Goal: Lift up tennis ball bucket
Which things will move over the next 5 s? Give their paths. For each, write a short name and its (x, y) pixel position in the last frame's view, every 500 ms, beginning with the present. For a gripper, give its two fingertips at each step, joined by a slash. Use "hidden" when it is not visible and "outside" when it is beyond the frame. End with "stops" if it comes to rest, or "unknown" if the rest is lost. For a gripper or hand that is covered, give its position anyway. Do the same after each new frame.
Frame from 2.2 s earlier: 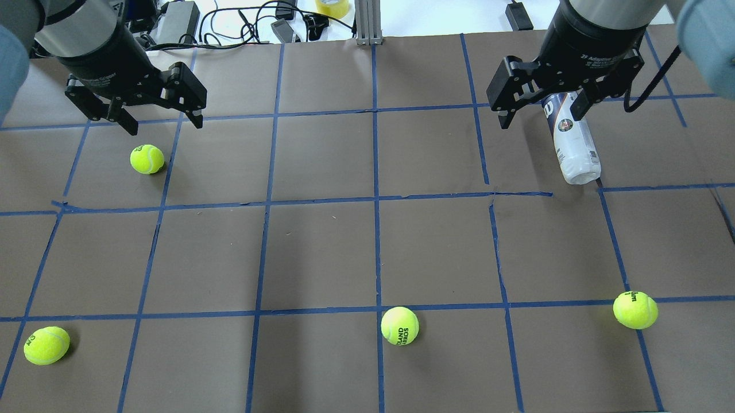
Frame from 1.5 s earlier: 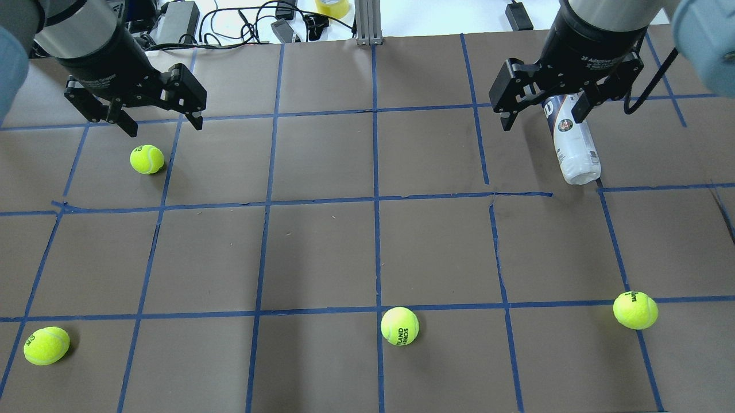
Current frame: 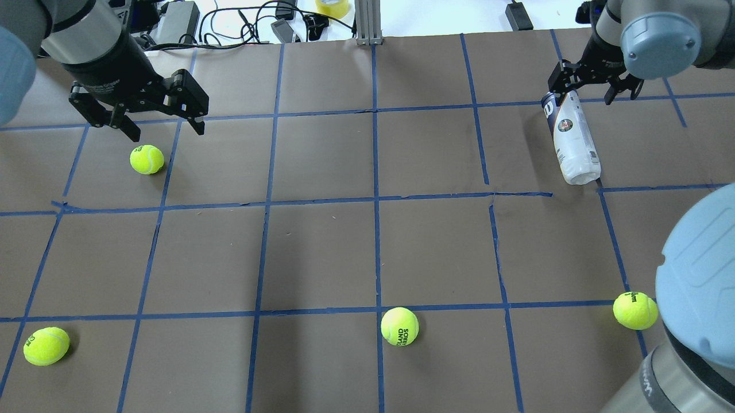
white and navy tennis ball can: (571, 137) (571, 137) (571, 137) (571, 137) (570, 137) (570, 136) (565, 128) (557, 111) (494, 106) (428, 110) (386, 123)
robot's left gripper: (141, 137)/(200, 130) (142, 139)/(201, 132) (143, 140)/(202, 133) (143, 139)/(202, 132) (143, 140)/(202, 133) (143, 139)/(201, 132) (143, 140)/(201, 132) (142, 139)/(201, 132) (141, 140)/(200, 134) (137, 139)/(196, 132) (113, 138)/(172, 129)
robot's right gripper: (561, 102)/(607, 101) (558, 112)/(600, 112) (550, 129)/(589, 128) (547, 138)/(585, 135) (548, 141)/(585, 136) (548, 142)/(583, 138) (553, 141)/(582, 137) (546, 123)/(575, 118) (475, 110)/(502, 102) (407, 117)/(433, 107) (375, 137)/(397, 118)

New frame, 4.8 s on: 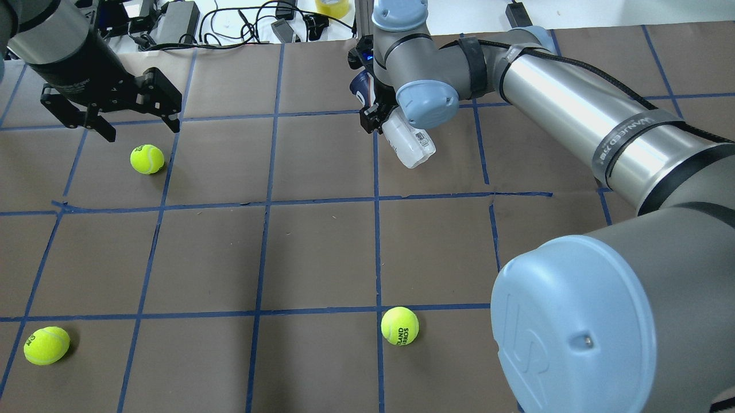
white and navy tennis ball can: (392, 119) (373, 133) (357, 150) (351, 162) (348, 167) stops
robot's left gripper: (117, 138)/(177, 129) (108, 142)/(168, 134) (107, 142)/(167, 133) (108, 142)/(167, 133) (108, 141)/(167, 132) (109, 141)/(167, 132) (109, 142)/(168, 133) (143, 137)/(195, 126) (214, 133)/(252, 118) (255, 133)/(284, 116) (277, 144)/(303, 127)
robot's right gripper: (381, 130)/(405, 114) (365, 148)/(379, 123) (355, 167)/(356, 138) (352, 184)/(350, 154) (350, 186)/(348, 155) (345, 185)/(344, 149) (368, 152)/(373, 114) (430, 115)/(448, 77) (516, 115)/(545, 79) (560, 120)/(603, 94) (556, 117)/(614, 105)

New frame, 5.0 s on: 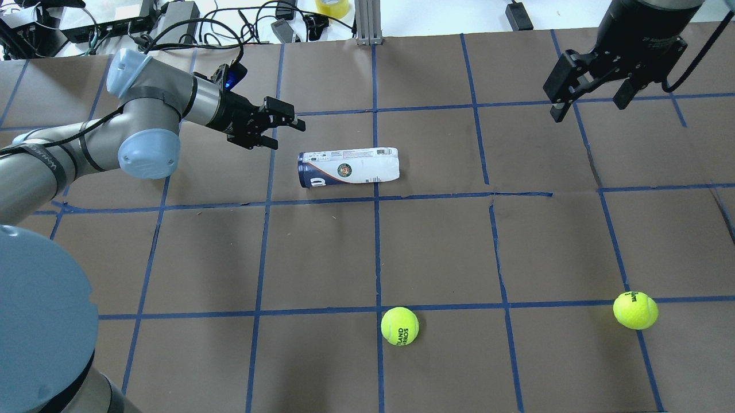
white and navy tennis ball can: (348, 168) (348, 168) (348, 168) (350, 167) (352, 164) (339, 152) (316, 129) (296, 122) (298, 125) (304, 120) (304, 120)
robot's left gripper: (277, 143)/(303, 126) (290, 155)/(314, 138) (300, 164)/(324, 148) (307, 169)/(331, 152) (319, 165)/(328, 160) (316, 147)/(318, 146) (305, 112)/(305, 112) (296, 100)/(296, 100) (302, 107)/(302, 107) (296, 107)/(323, 97) (268, 95)/(314, 81)
robot's right gripper: (557, 117)/(615, 105) (511, 116)/(576, 112) (507, 114)/(573, 117) (512, 117)/(578, 119) (521, 120)/(589, 119) stops

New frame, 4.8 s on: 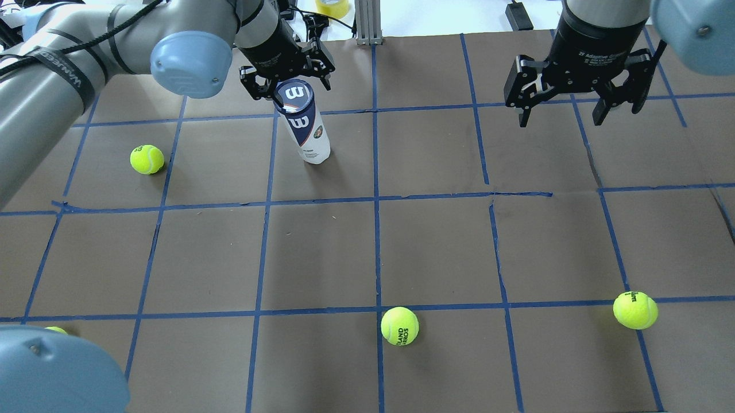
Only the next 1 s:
robot's left gripper: (280, 101)/(324, 85) (217, 80)/(268, 72) (143, 89)/(201, 86)

